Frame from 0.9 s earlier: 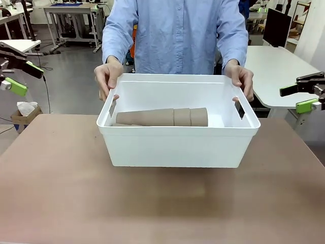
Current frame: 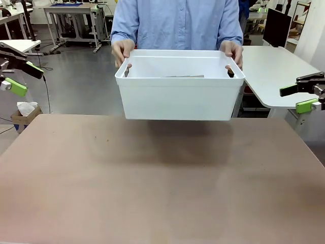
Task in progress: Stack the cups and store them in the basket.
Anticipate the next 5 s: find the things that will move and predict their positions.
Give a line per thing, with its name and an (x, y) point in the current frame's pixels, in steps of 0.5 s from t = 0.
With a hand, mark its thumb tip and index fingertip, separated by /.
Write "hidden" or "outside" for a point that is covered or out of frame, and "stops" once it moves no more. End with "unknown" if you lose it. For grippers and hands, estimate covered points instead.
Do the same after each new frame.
white plastic basket: (180, 84) (179, 74) (179, 73) (187, 71) (205, 64) (223, 58) (238, 51) (252, 45) (266, 42) (279, 54) (282, 60)
stack of brown cups: (170, 84) hidden (170, 69) (179, 67) (199, 60) (219, 54) hidden hidden hidden hidden hidden
hand on the left: (126, 56)/(123, 62) (133, 49)/(129, 53) (136, 48)/(133, 52) (146, 48)/(144, 52) (170, 46)/(169, 51) (194, 44)/(195, 50) (221, 40)/(222, 46) (250, 35)/(249, 41) (276, 35)/(275, 40) (292, 48)/(290, 53) (295, 56)/(294, 61)
hand on the right: (229, 56)/(236, 64) (223, 50)/(229, 56) (219, 51)/(225, 57) (221, 49)/(227, 54) (229, 42)/(236, 45) (237, 35)/(244, 35) (240, 30)/(247, 30) (241, 25)/(248, 25) (246, 25)/(251, 24) (258, 37)/(263, 37) (264, 43)/(269, 43)

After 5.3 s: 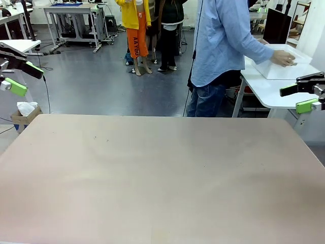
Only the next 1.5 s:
hand on the left: (295, 58)/(293, 63) (241, 76)/(238, 79) (217, 92)/(215, 96) (209, 91)/(206, 97)

